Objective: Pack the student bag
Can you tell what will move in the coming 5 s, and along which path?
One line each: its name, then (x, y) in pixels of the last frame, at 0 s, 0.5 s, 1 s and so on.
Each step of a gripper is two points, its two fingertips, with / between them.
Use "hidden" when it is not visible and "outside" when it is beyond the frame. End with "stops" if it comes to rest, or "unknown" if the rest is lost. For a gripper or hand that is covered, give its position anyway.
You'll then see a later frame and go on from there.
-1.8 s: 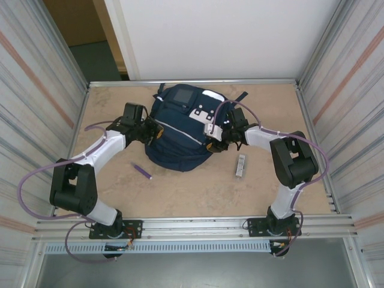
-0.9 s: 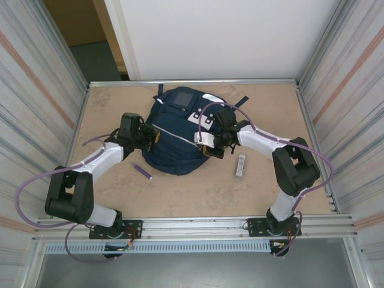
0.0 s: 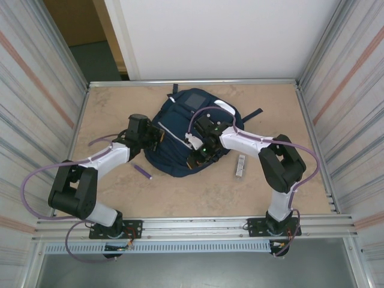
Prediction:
navy blue backpack: (193, 131) (193, 131) (193, 131) (194, 131) (194, 130) (195, 129) (195, 129) (197, 130) (201, 132) (201, 126) (203, 126)
robot's left gripper: (163, 133)/(163, 133) (156, 134)/(162, 129) (169, 150)/(176, 148) (177, 159)/(184, 158) (182, 154)/(189, 154) (189, 152)/(189, 152) (177, 144)/(177, 144) (184, 147)/(184, 147) (189, 148)/(189, 148) (165, 150)/(165, 150) (172, 144)/(180, 146)
robot's right gripper: (192, 163)/(193, 162) (182, 158)/(189, 154) (197, 157)/(198, 145) (198, 150)/(197, 143) (195, 145)/(195, 143) (198, 143)/(198, 142) (201, 140)/(201, 138) (196, 147)/(197, 135) (201, 145)/(201, 144) (206, 137)/(206, 136) (214, 142)/(214, 133)

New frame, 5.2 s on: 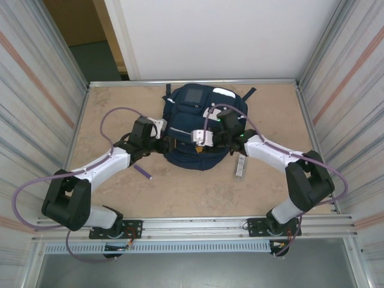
navy blue backpack: (204, 126) (204, 126) (206, 125) (206, 129) (205, 130) (206, 131) (208, 131) (210, 130) (209, 131) (208, 133) (210, 136)
robot's left gripper: (166, 140)/(174, 141) (165, 141)/(172, 142) (183, 138)/(188, 145) (194, 140)/(197, 146) (193, 143)/(193, 143) (185, 141)/(185, 141) (193, 144)/(197, 150) (195, 143)/(196, 143) (181, 139)/(181, 139) (172, 138)/(172, 138) (184, 146)/(184, 146)
robot's right gripper: (200, 142)/(200, 132) (197, 140)/(197, 137) (206, 129)/(206, 128) (205, 133)/(205, 131) (206, 136)/(206, 135) (207, 136)/(207, 135) (208, 137)/(208, 136) (208, 136)/(208, 135) (205, 136)/(205, 135) (203, 143)/(203, 134) (196, 148)/(198, 138)

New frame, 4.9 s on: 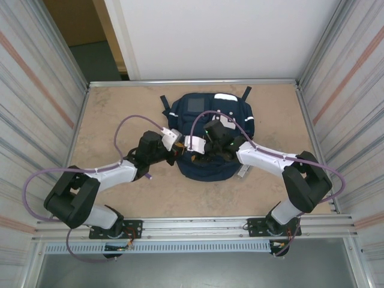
purple marker pen: (142, 171) (142, 171) (142, 171) (142, 171) (142, 171) (143, 170) (143, 168) (143, 168) (144, 165) (150, 159) (154, 158)
robot's left gripper: (184, 145)/(184, 145) (178, 144)/(178, 144) (179, 139)/(179, 139) (154, 134)/(160, 134) (138, 152)/(147, 147) (132, 178)/(140, 172) (134, 175)/(142, 169) (139, 169)/(145, 164) (141, 162)/(143, 160) (149, 157)/(151, 154) (152, 157)/(155, 152)
robot's right gripper: (196, 151)/(198, 139) (196, 144)/(196, 143) (196, 143)/(196, 142) (196, 132)/(196, 129) (196, 130)/(200, 114) (200, 107)/(221, 97) (193, 122)/(212, 114) (189, 127)/(208, 119) (171, 149)/(185, 143) (154, 157)/(164, 156) (155, 157)/(158, 156)

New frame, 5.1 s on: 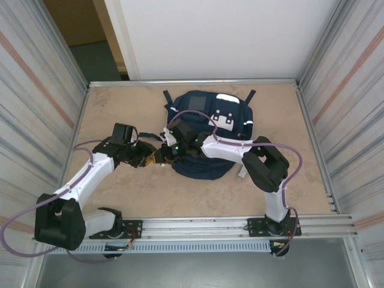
navy blue backpack: (208, 134) (208, 134) (208, 134) (208, 134) (211, 133) (216, 130) (217, 130) (218, 129) (217, 130) (213, 131) (212, 131)
purple marker pen: (154, 158) (189, 132) (204, 127) (218, 124) (223, 124) (215, 128) (212, 128) (213, 129) (208, 139) (207, 146) hidden
robot's left gripper: (152, 157)/(155, 151) (158, 143)/(165, 137) (176, 142)/(183, 136) (171, 144)/(179, 139) (176, 140)/(181, 137) (187, 136)/(189, 134) (185, 140)/(191, 135) (192, 141)/(192, 141) (193, 129)/(193, 129) (186, 126)/(186, 126) (186, 129)/(186, 129)
robot's right gripper: (155, 156)/(158, 156) (189, 137)/(192, 137) (228, 128)/(231, 128) (232, 128)/(235, 129) (227, 130)/(230, 131) (220, 133)/(222, 132) (219, 134)/(222, 133) (219, 134)/(222, 133) (215, 143)/(217, 141) (217, 153)/(219, 151) (210, 149)/(212, 146)

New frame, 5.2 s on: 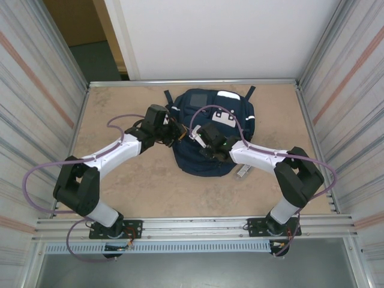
navy blue backpack: (212, 131) (207, 131) (206, 131) (204, 131) (203, 131) (193, 132) (183, 133) (181, 133) (184, 130) stops
robot's left gripper: (186, 130)/(186, 130) (183, 131)/(183, 131) (179, 135)/(179, 135) (164, 137)/(171, 132) (175, 129)/(181, 128) (174, 138)/(174, 138) (172, 149)/(172, 149) (175, 146)/(175, 146) (178, 140)/(178, 140) stops
robot's right gripper: (210, 140)/(213, 136) (209, 130)/(211, 125) (199, 150)/(201, 142) (212, 148)/(222, 142) (230, 143)/(241, 145) (226, 137)/(228, 137) (212, 112)/(219, 112) (197, 136)/(207, 137) (181, 147)/(191, 148) (188, 144)/(189, 144) (198, 150)/(199, 150)

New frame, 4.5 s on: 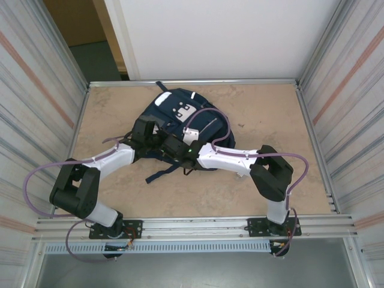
navy blue backpack: (184, 130) (186, 132) (188, 134) (190, 136) (186, 138) (185, 137) (187, 131) (182, 125) (176, 125) (174, 126) (172, 127)
robot's left gripper: (178, 140)/(178, 140) (175, 140)/(176, 140) (175, 128)/(177, 125) (166, 145)/(169, 140) (153, 154)/(158, 147) (158, 151)/(158, 151) (157, 144)/(157, 144) (146, 126)/(150, 120) (145, 145)/(149, 138) (144, 145)/(148, 138) (151, 147)/(152, 146)
robot's right gripper: (188, 144)/(189, 144) (199, 150)/(199, 150) (193, 152)/(193, 152) (171, 154)/(171, 154) (166, 155)/(166, 155) (167, 155)/(167, 155) (202, 151)/(202, 151) (169, 144)/(169, 144) (161, 146)/(161, 146) (160, 148)/(160, 148) (159, 153)/(159, 153)

